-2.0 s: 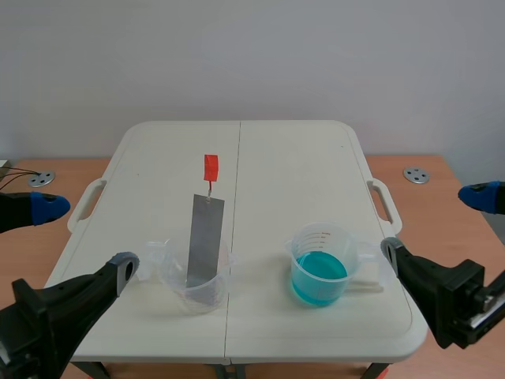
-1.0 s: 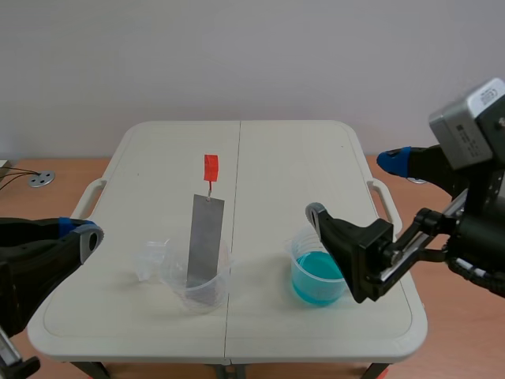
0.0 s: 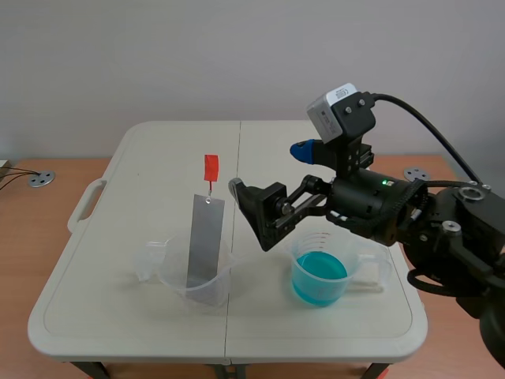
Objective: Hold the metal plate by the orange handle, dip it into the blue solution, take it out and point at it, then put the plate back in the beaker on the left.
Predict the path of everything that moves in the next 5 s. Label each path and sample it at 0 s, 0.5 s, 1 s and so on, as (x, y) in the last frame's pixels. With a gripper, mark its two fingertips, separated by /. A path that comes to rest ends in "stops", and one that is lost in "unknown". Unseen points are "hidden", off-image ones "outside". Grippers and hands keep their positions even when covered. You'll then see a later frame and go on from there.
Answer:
metal plate with orange handle: (205, 240) (205, 240) (205, 240) (205, 240) (204, 237) (198, 220) (191, 204) (185, 182) (239, 134) (336, 85) (355, 110)
robot's left gripper: outside outside outside outside outside outside outside outside outside (4, 263)/(4, 263) (107, 202)/(107, 202)
robot's right gripper: (246, 180)/(301, 152) (213, 184)/(264, 159) (184, 179)/(235, 160) (176, 171)/(226, 156) (187, 168)/(214, 161) (200, 164)/(201, 164) (186, 147)/(188, 147) (163, 101)/(165, 100) (219, 14)/(220, 12) outside outside

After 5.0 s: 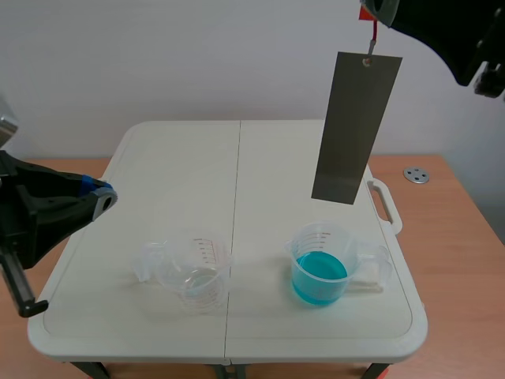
metal plate with orange handle: (355, 110) (355, 108) (355, 108) (355, 108) (355, 111) (353, 124) (341, 158) (327, 198) (320, 236) (320, 245) (320, 246)
robot's left gripper: (107, 202)/(107, 202) (217, 210)/(217, 210) (287, 211)/(287, 211) (288, 203)/(288, 203) (220, 176)/(220, 176) (37, 263)/(37, 263) outside outside outside outside outside
robot's right gripper: outside outside outside outside outside (379, 13)/(380, 12) (356, 66)/(357, 65) (335, 118)/(336, 117) (325, 171)/(326, 170) (322, 184)/(323, 183) (322, 184)/(323, 183)

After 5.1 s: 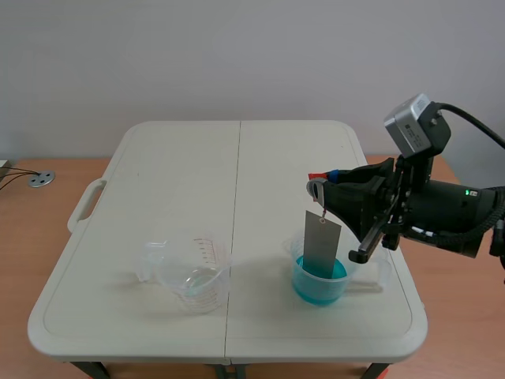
metal plate with orange handle: (320, 246) (320, 246) (320, 246) (317, 236) (318, 206) (322, 174) (324, 150) (327, 130) (329, 122) stops
robot's left gripper: outside outside outside outside outside outside (23, 229)/(23, 229) (171, 206)/(171, 206) (238, 222)/(238, 222) (260, 213)/(260, 213) (259, 212)/(259, 212)
robot's right gripper: (322, 184)/(323, 183) (322, 186)/(323, 185) (322, 185)/(323, 184) (321, 179)/(322, 178) (321, 146)/(322, 145) (333, 87)/(334, 86) (340, 36)/(341, 35) (346, 4)/(347, 3) (345, 5)/(347, 4) (345, 8)/(346, 7) (345, 9)/(346, 8)

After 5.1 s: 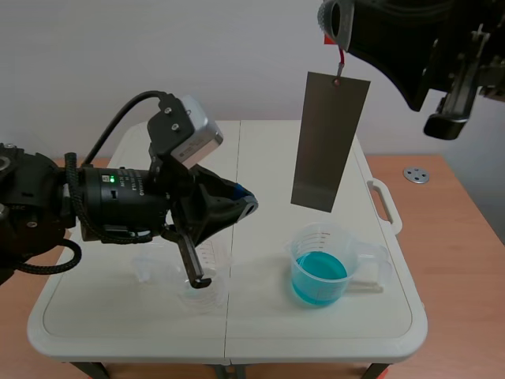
metal plate with orange handle: (329, 124) (326, 126) (292, 119) (231, 126) (187, 147) (166, 166) (160, 189) (168, 216) (175, 241) (180, 256) (185, 252)
robot's left gripper: (252, 209)/(252, 209) (93, 195)/(93, 195) outside outside outside outside outside outside stops
robot's right gripper: (345, 9)/(346, 8) (345, 9)/(346, 8) outside (225, 7)/(226, 6) (167, 47)/(168, 46) (128, 80)/(130, 78) (143, 100)/(145, 100) (160, 136)/(161, 136) (158, 178)/(160, 177) (156, 197)/(158, 196) (154, 203)/(166, 195)

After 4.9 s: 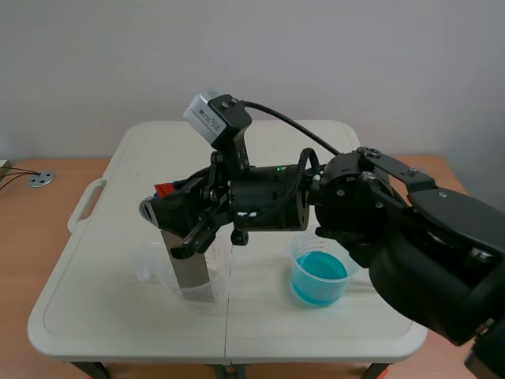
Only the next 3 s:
metal plate with orange handle: (184, 254) (195, 244) (204, 241) stops
robot's left gripper: outside outside outside outside (18, 244)/(74, 299) (34, 157)/(99, 220) (41, 179)/(103, 242)
robot's right gripper: (153, 204)/(165, 197) (170, 177)/(207, 160) (199, 168)/(248, 145) (265, 157)/(316, 130) (327, 185)/(381, 152) (360, 219)/(419, 175) (371, 228)/(430, 183)

